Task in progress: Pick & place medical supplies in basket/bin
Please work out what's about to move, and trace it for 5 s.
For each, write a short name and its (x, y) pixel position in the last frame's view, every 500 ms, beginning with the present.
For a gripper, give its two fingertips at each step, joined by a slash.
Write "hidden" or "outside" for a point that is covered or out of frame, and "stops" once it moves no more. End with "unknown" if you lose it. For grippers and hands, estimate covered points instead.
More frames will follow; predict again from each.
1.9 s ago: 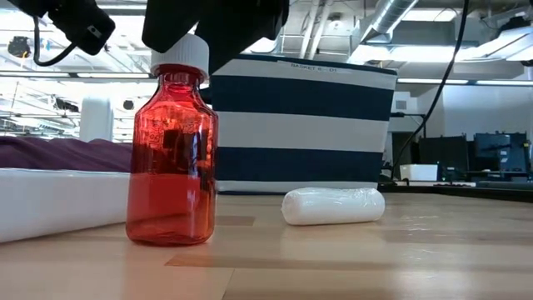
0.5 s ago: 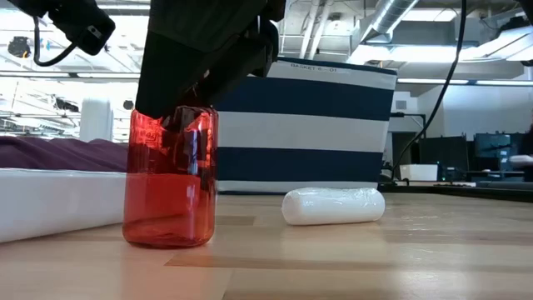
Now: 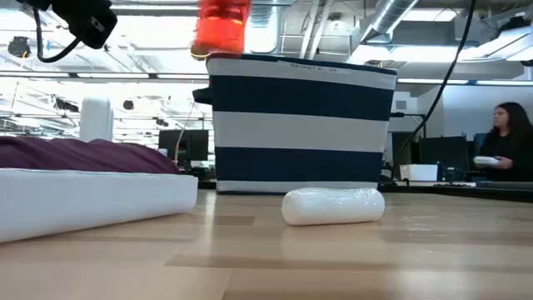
white wrapped gauze roll: (333, 206) (333, 206) (333, 206) (333, 206) (333, 206) (333, 206) (333, 206) (302, 205) (319, 200) (291, 68) hidden
left gripper: (112, 2)/(107, 1) (122, 9)/(117, 9) (128, 17)/(123, 18) (128, 28)/(122, 29) (127, 34)/(121, 34) (126, 30)/(120, 31) (125, 23)/(119, 24) (120, 19)/(115, 20) (122, 21)/(116, 22) (127, 23)/(122, 24) (128, 28)/(122, 29)
right gripper: outside outside (271, 92)/(278, 89) (272, 62)/(269, 56) outside outside (335, 145)/(321, 134) (299, 202)/(284, 189) (302, 214)/(291, 199) (281, 72)/(285, 67) (267, 54)/(278, 53)

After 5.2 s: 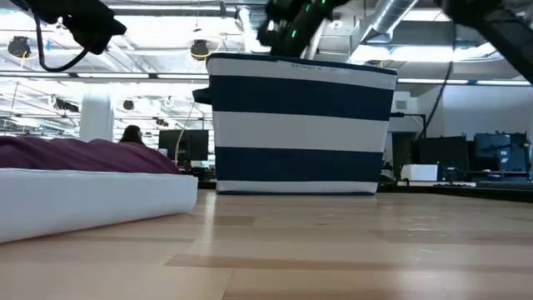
white pill organizer with blue and clear lids: (83, 201) (83, 201) (83, 201) (83, 201) (83, 201) (84, 201) (85, 201) (85, 201) (105, 203) (156, 207) (182, 212)
left gripper: (127, 30)/(121, 31) (125, 37)/(119, 37) outside outside outside outside outside outside outside outside (132, 13)/(146, 17)
right gripper: (266, 90)/(277, 88) (262, 129)/(275, 127) outside outside outside outside outside outside outside outside outside

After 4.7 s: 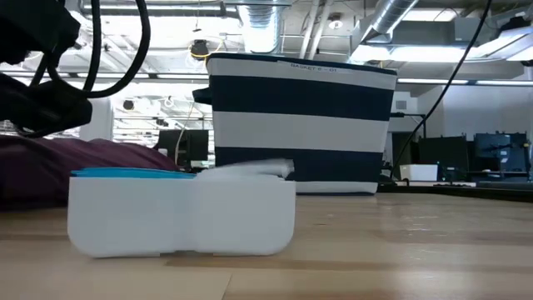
left gripper: outside (132, 13)/(146, 17) (181, 43)/(194, 44) (230, 72)/(242, 71) (257, 60)/(261, 56) (252, 16)/(246, 10) outside (73, 25)/(62, 40) (81, 72)/(87, 69) (127, 81)/(128, 76) (169, 83)/(162, 78)
right gripper: outside outside outside outside outside outside (274, 24)/(281, 47) (241, 58)/(265, 78) (214, 96)/(258, 117) outside outside

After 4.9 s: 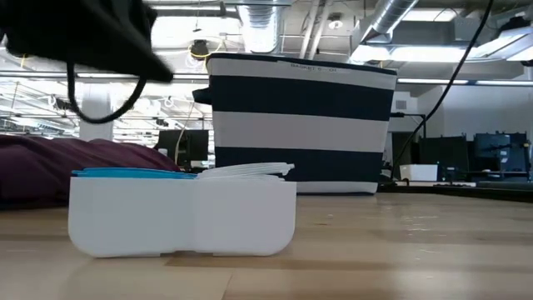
white pill organizer with blue and clear lids: (182, 212) (182, 212) (182, 212) (182, 212) (181, 211) (179, 211) (176, 210) (136, 212) (122, 207) (119, 188) (172, 178)
left gripper: (172, 79)/(163, 75) (161, 97)/(155, 92) (150, 115)/(147, 108) (152, 139)/(154, 131) (159, 153)/(161, 146) (168, 160)/(168, 155) (178, 167)/(175, 165) (157, 168)/(155, 165) (146, 167)/(143, 162) (115, 165)/(111, 153) (107, 200)/(102, 187)
right gripper: outside outside outside (287, 104)/(317, 135) (276, 115)/(309, 152) (258, 134)/(295, 180) (240, 153)/(282, 208) (199, 160)/(250, 212) (195, 155)/(236, 210) (194, 137)/(222, 202) (172, 137)/(215, 185)

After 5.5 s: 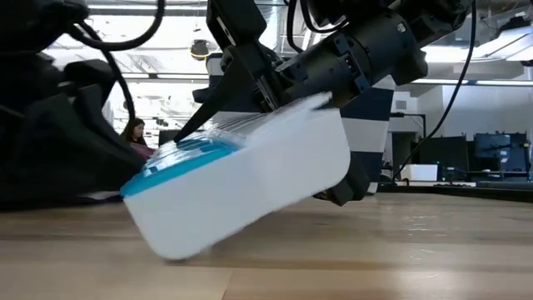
white pill organizer with blue and clear lids: (236, 176) hidden hidden (293, 0) hidden hidden hidden hidden hidden hidden hidden
right gripper: (175, 140)/(218, 183) outside outside outside (277, 99)/(294, 115) (268, 117)/(289, 130) outside outside outside outside outside

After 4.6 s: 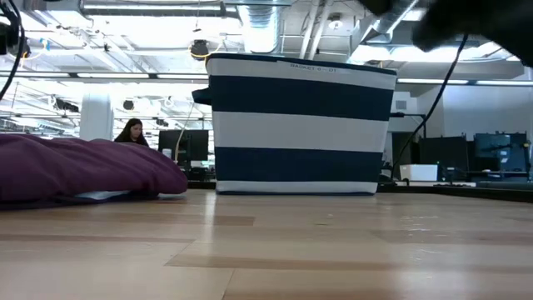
pink stethoscope: hidden hidden hidden hidden hidden hidden hidden (478, 146) (441, 96) hidden hidden

